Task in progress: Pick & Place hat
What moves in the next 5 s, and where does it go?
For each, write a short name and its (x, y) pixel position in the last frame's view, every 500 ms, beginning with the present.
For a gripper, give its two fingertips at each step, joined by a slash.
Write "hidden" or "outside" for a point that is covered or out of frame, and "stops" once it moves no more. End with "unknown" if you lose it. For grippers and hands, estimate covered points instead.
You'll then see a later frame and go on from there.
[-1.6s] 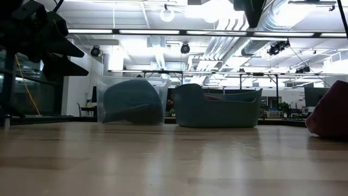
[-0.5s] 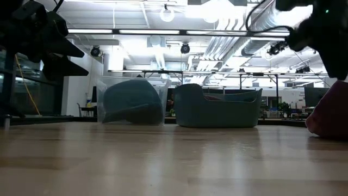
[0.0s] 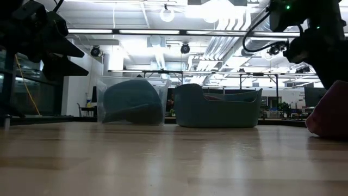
robot's right gripper: (330, 91)/(343, 92) outside outside (339, 90)/outside (342, 106)/outside (342, 114)/outside (347, 111)/outside outside outside outside outside

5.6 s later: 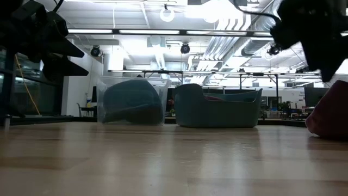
maroon baseball cap: (338, 112) (342, 121) (343, 121) (343, 120) (343, 120) (343, 120) (343, 120) (343, 119) (343, 119) (330, 106) (318, 92)
robot's right gripper: (313, 71)/(325, 82) outside (331, 73)/(334, 86) (347, 93)/(345, 100) outside outside outside outside outside outside (312, 61)/(312, 61)

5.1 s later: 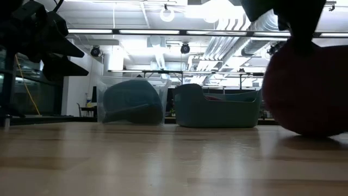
maroon baseball cap: (314, 89) (278, 64) (230, 21) (214, 11) (215, 17) (208, 28) (210, 33) (211, 38) (210, 49) (213, 50) (213, 55)
robot's right gripper: (303, 57)/(303, 57) (264, 37)/(264, 37) outside outside outside outside (216, 1)/(217, 1) (209, 15)/(209, 15) (205, 32)/(205, 31) (206, 30)/(206, 29) (203, 40)/(202, 40)

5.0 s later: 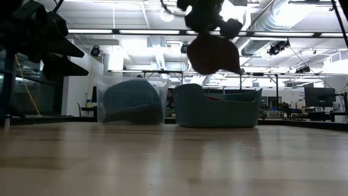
maroon baseball cap: (213, 54) (209, 66) (206, 73) (203, 87) (199, 93) stops
robot's right gripper: (203, 38)/(203, 38) (199, 50)/(199, 50) (196, 56)/(196, 56) (193, 69)/(192, 69) (192, 80)/(191, 80) (191, 83)/(190, 81) (200, 87)/(199, 82) (211, 87)/(211, 82) (215, 87)/(215, 86) (203, 70)/(208, 70) (206, 85)/(213, 81)

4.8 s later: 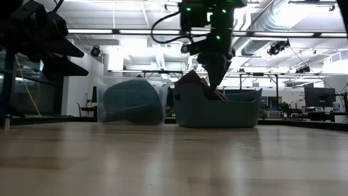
maroon baseball cap: (198, 92) (198, 92) (198, 92) (198, 92) (198, 92) (200, 93) (207, 95) (220, 97) (220, 101) (217, 107) (216, 109)
robot's right gripper: (212, 91)/(217, 86) (211, 87)/(217, 84) (208, 91)/(214, 86) (208, 93)/(215, 88) (208, 94)/(212, 91) (210, 93)/(210, 93) (216, 94)/(216, 94) (225, 89)/(225, 89) (222, 94)/(222, 94) (222, 105)/(222, 105) (223, 105)/(222, 104)

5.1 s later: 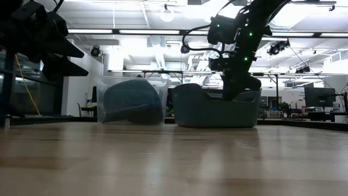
robot's right gripper: (223, 105)/(222, 104) (221, 97)/(218, 93) (216, 79)/(215, 79) (212, 61)/(212, 61) (210, 69)/(210, 69) (230, 49)/(230, 49) (246, 41)/(246, 41) (249, 42)/(249, 42) (250, 30)/(250, 30) (259, 29)/(259, 29) (265, 44)/(265, 44)

